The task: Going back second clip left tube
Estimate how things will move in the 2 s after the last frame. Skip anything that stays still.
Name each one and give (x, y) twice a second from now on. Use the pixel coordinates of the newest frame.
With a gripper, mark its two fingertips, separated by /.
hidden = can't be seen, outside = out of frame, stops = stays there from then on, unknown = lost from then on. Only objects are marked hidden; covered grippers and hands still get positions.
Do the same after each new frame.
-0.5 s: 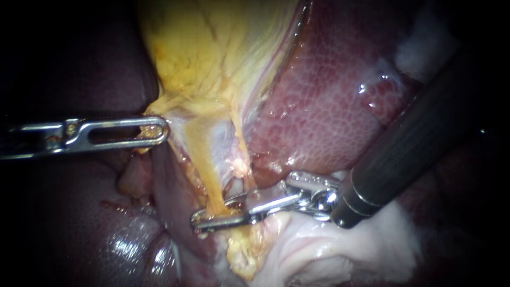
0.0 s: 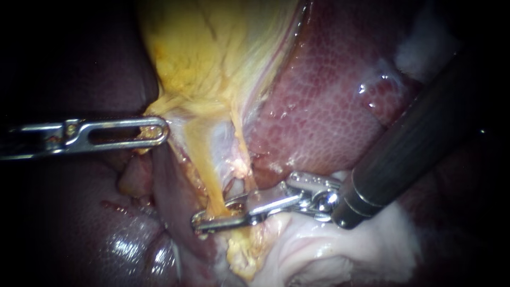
translucent surgical clip: (222, 214) (219, 207) (222, 201) (226, 207) (228, 211)
left gripper: (167, 130)/(164, 132) (167, 130)/(164, 132) (167, 130)/(164, 132) (172, 135)/(169, 138) (175, 139)/(172, 141)
right gripper: (195, 230)/(193, 218) (201, 236)/(194, 199) (209, 220)/(201, 186) (263, 200)/(253, 159) (296, 187)/(284, 143)

